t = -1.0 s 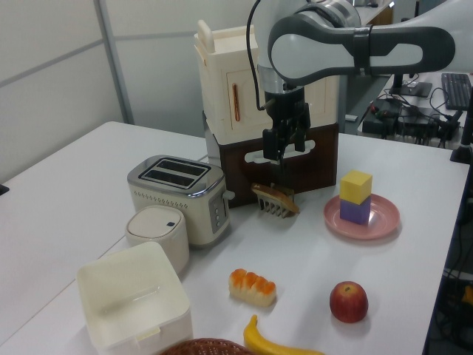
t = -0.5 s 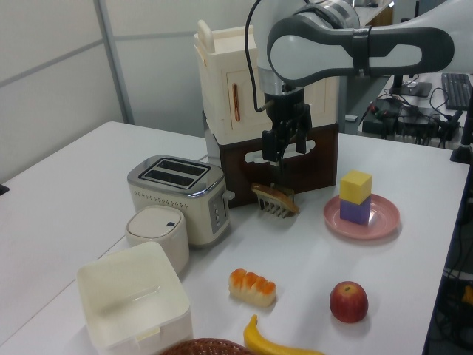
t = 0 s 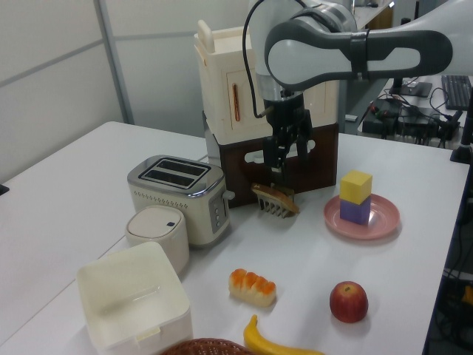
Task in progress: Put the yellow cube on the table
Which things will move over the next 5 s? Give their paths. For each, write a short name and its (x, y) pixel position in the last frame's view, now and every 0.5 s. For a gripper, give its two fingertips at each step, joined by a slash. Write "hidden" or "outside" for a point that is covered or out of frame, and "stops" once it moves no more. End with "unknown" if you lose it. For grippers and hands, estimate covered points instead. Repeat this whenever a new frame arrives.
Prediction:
gripper: (302, 159)/(282, 180) (302, 191)/(285, 214) (299, 220)/(284, 246) (285, 236)/(267, 262) (277, 251)/(258, 277) (303, 197)/(283, 219) (349, 159)/(332, 179) (371, 156)/(357, 174) (364, 168)/(347, 184) (363, 173)/(346, 189) (359, 181)/(349, 191)

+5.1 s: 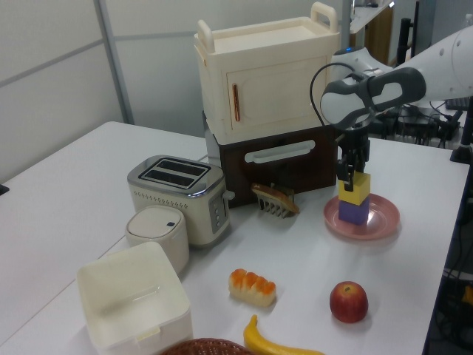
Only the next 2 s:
yellow cube: (354, 188) (308, 224) (284, 260) stops
gripper: (360, 180)/(350, 190) (315, 211)/(304, 223) (291, 246)/(272, 267) (289, 206)/(269, 228) (300, 162)/(277, 181)

